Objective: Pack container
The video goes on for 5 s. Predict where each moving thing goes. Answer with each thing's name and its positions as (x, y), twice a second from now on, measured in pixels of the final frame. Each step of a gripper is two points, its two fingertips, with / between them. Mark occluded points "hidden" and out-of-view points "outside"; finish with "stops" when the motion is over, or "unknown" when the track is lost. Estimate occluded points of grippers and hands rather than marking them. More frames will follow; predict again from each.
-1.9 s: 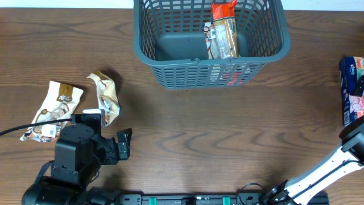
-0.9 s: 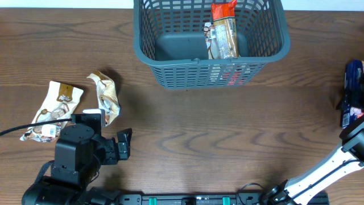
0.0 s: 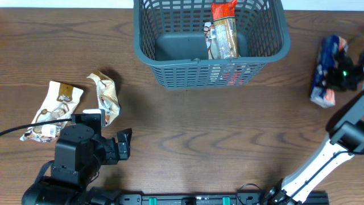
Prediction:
colorful Kleenex tissue multipack: (329, 71) (295, 39) (260, 8) (255, 9) (254, 17) (245, 22) (238, 27) stops
robot's right gripper: (322, 82)/(324, 82) outside outside (251, 11)/(254, 10) (249, 28)/(252, 28) (242, 30)/(256, 26) (234, 25)/(260, 17) outside outside outside outside

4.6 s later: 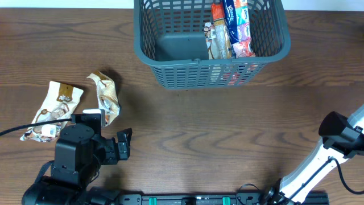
crumpled beige snack pouch: (106, 97) (106, 97) (106, 97) (106, 97) (106, 97) (106, 97) (106, 97) (106, 97) (108, 98) (110, 100) (84, 72)
robot's left gripper: (95, 130)/(128, 131) (92, 130)/(126, 130) (92, 124)/(126, 125) (115, 124)/(145, 129) (96, 105)/(127, 98) (72, 81)/(101, 70) (86, 85)/(114, 77) (94, 100)/(120, 94) (97, 105)/(123, 99) (110, 103)/(111, 102) (90, 61)/(92, 60)
robot's right gripper: outside outside (350, 48)/outside stops

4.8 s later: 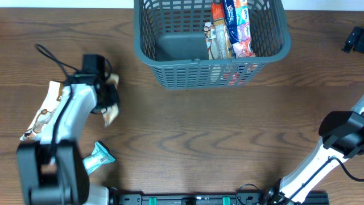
crumpled beige snack pouch: (109, 99) (45, 31) (130, 10) (181, 23) (178, 35) (187, 44) stops
robot's left gripper: (107, 100)/(108, 100) (63, 44)/(65, 43) (139, 3)/(140, 3) (186, 27)/(187, 27) (174, 37)/(188, 37) (171, 31)/(191, 33) (165, 12)/(190, 17) (75, 29)/(113, 30) (7, 105)/(34, 74) (34, 112)/(36, 77) (61, 125)/(52, 97)

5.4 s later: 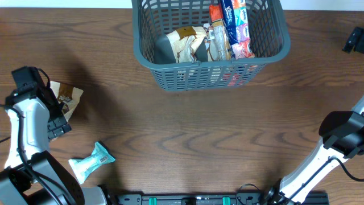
beige snack pouch with barcode: (53, 112) (57, 113) (61, 118) (91, 78) (98, 23) (127, 3) (161, 4) (191, 10) (196, 21) (184, 36) (176, 44)
robot's left gripper: (61, 128)/(50, 103) (70, 134)/(62, 111) (67, 125)/(67, 123) (95, 94)/(95, 93) outside outside outside outside (184, 20)/(198, 21) (175, 15)/(201, 19) outside/(179, 6)

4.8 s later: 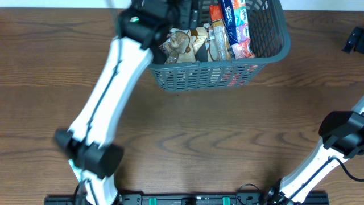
small teal packet: (92, 162) (92, 162) (92, 162) (92, 162) (92, 162) hidden hidden hidden hidden (98, 40) (147, 4)
robot's left gripper: (162, 1)/(193, 7) (85, 37)/(126, 27) (57, 94)/(69, 57) (79, 149)/(76, 114) (94, 169)/(88, 137) (104, 180)/(94, 154) (109, 180)/(100, 155) (102, 167)/(102, 166) (105, 118)/(106, 116) (91, 30)/(93, 30) outside

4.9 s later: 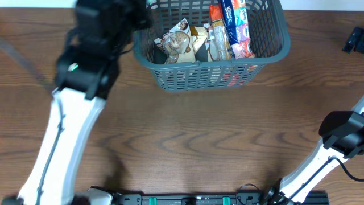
small teal packet: (139, 3) (177, 10) (177, 14) (164, 53) (162, 52) stops
robot's left gripper: outside (175, 13)/(177, 13) (174, 24)/(176, 24) (169, 23)/(183, 23) outside (82, 26)/(131, 30) (46, 111)/(96, 111) (44, 120)/(92, 117) (46, 117)/(96, 119) (45, 113)/(97, 124) (77, 113)/(116, 121)

